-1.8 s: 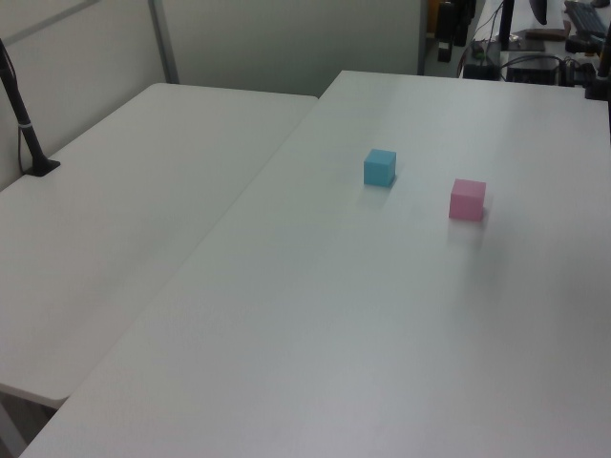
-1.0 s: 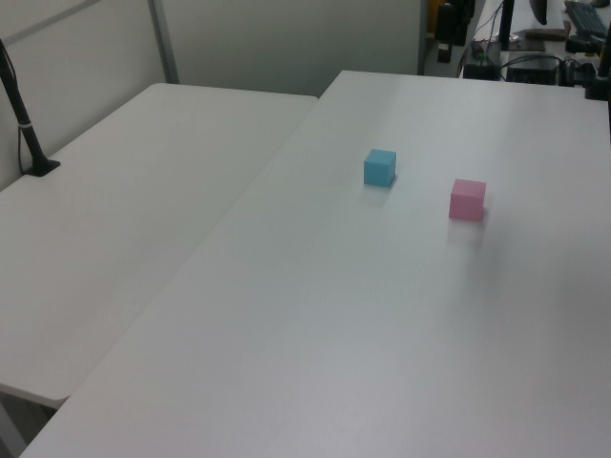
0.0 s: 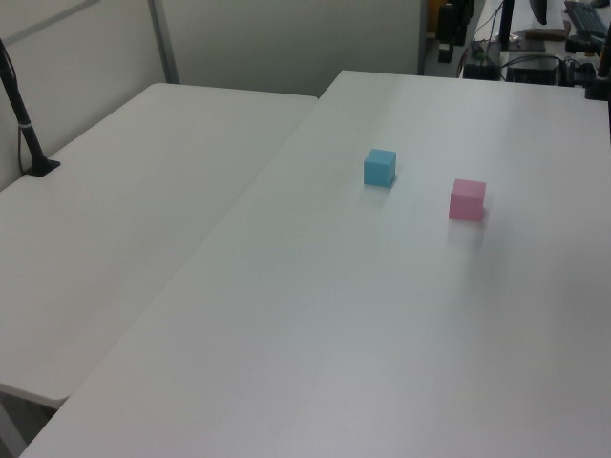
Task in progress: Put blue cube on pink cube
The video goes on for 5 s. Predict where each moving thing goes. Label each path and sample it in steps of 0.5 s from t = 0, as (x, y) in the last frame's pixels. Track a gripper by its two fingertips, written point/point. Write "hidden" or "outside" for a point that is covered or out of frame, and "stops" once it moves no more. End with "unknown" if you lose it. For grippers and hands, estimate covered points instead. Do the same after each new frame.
gripper: (458, 46)/(445, 63) (458, 47)/(445, 63) (459, 46)/(446, 62) (464, 45)/(453, 61) (466, 44)/(455, 60) (470, 39)/(461, 55) (476, 40)/(465, 58) (459, 63)/(448, 81) (439, 82)/(427, 101) (423, 109)/(412, 128) (411, 125)/(396, 144)

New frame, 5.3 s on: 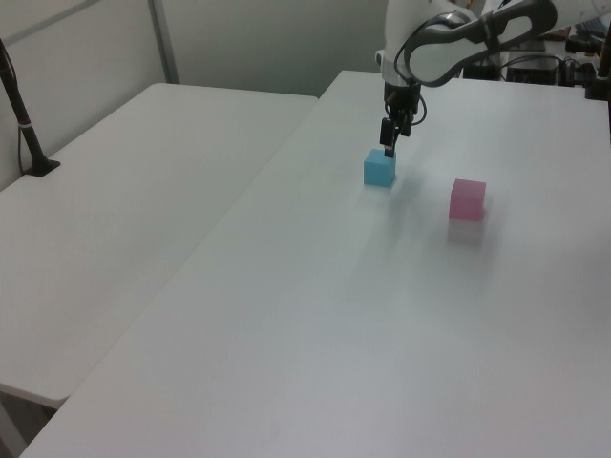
blue cube: (380, 168) (380, 168) (380, 168) (380, 168) (378, 164) (381, 150) (395, 128) (409, 106) (425, 86) (444, 81) (457, 110)
gripper: (405, 137)/(390, 157) (396, 147)/(380, 166) (396, 151)/(379, 170) (392, 153)/(375, 172) (388, 158)/(377, 172) (387, 140)/(376, 154) (407, 115)/(395, 128) (417, 97)/(405, 110) (434, 71)/(421, 83) (457, 69)/(444, 80) (467, 101)/(457, 114)

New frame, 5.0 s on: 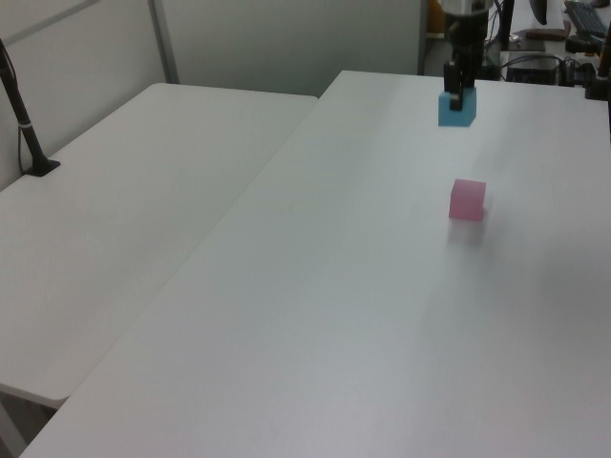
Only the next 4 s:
blue cube: (457, 107) (461, 136) (465, 157) (470, 164) (472, 167) (473, 171) stops
gripper: (467, 98)/(457, 111) (467, 130)/(459, 144) (473, 153)/(465, 167) (478, 152)/(471, 167) (480, 156)/(473, 171) (481, 157)/(473, 175) (481, 152)/(471, 175) (475, 105)/(457, 126) (459, 54)/(437, 72)

